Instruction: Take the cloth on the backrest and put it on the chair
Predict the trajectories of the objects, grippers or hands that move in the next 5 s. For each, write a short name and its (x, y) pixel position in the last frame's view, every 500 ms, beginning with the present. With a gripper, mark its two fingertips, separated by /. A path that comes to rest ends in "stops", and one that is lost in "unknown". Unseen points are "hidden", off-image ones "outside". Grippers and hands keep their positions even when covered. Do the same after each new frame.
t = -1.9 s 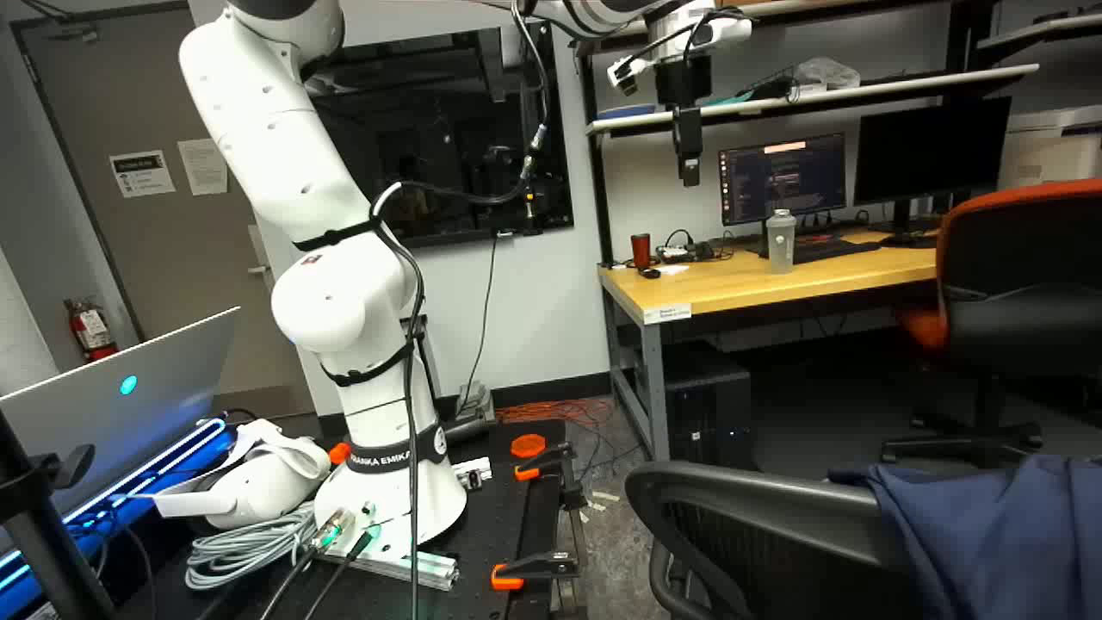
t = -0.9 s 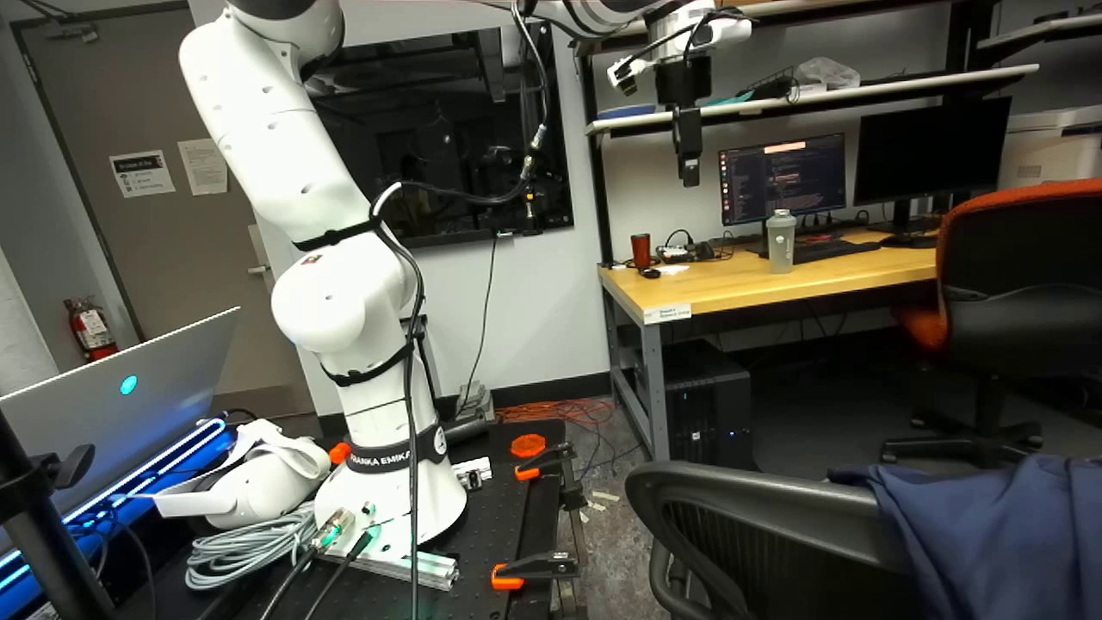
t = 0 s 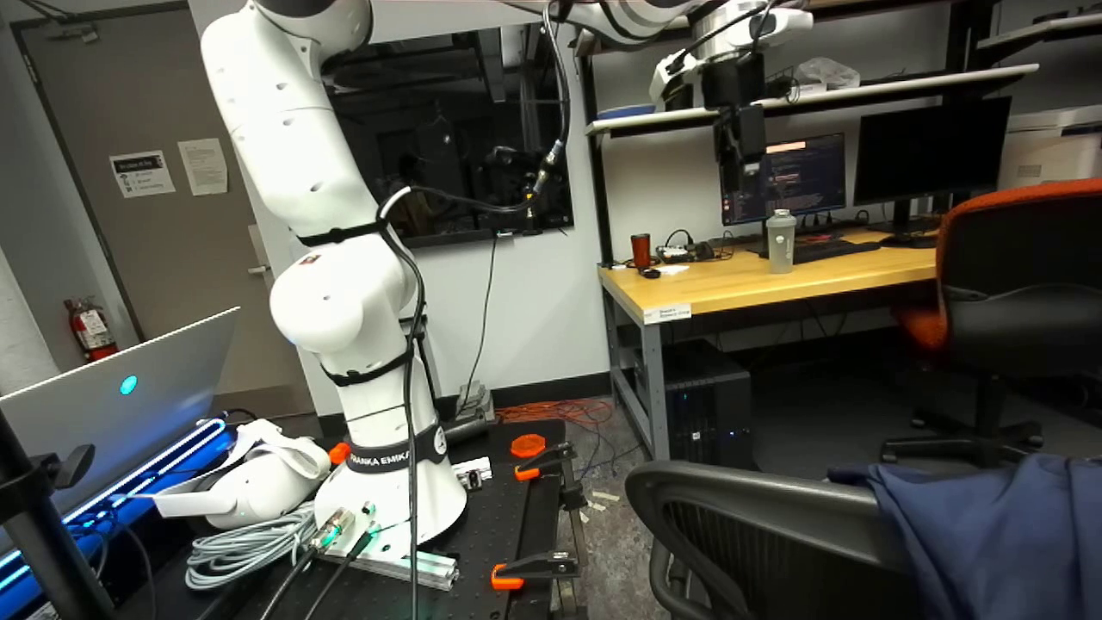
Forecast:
gripper: (754, 193)/(736, 192) (880, 196)/(837, 204) (956, 219)/(879, 230) (1023, 242)/(917, 256) (1020, 241)/(915, 255) (1020, 241)/(915, 255) (1011, 275)/(907, 281) (1029, 370)/(913, 358) outside/(980, 400) outside/(1029, 473) outside/(1080, 500)

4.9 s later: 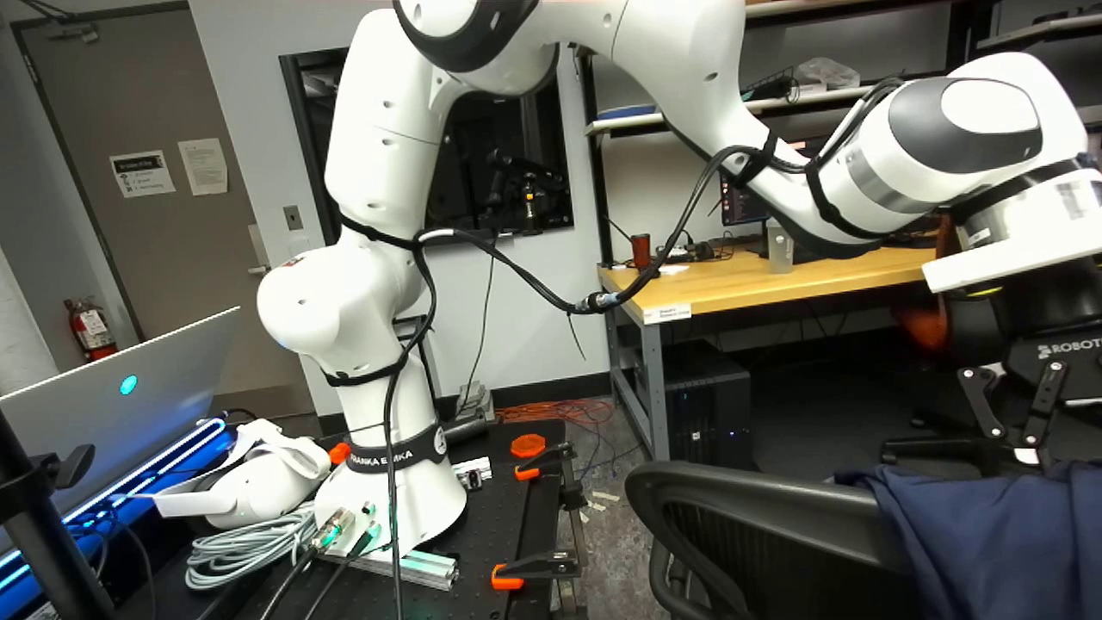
dark blue cloth: (995, 548) (995, 535) (988, 472) (978, 411) (935, 372) (910, 353) (930, 431) (949, 508) stops
gripper: outside/(1071, 500) outside (1056, 402)/(1041, 401) (973, 254)/(963, 254) (918, 191)/(911, 192) (910, 197)/(903, 197) (955, 236)/(947, 235) (979, 238)/(942, 235) (1023, 209)/(931, 206) (964, 216)/(878, 207) (908, 228)/(832, 213)

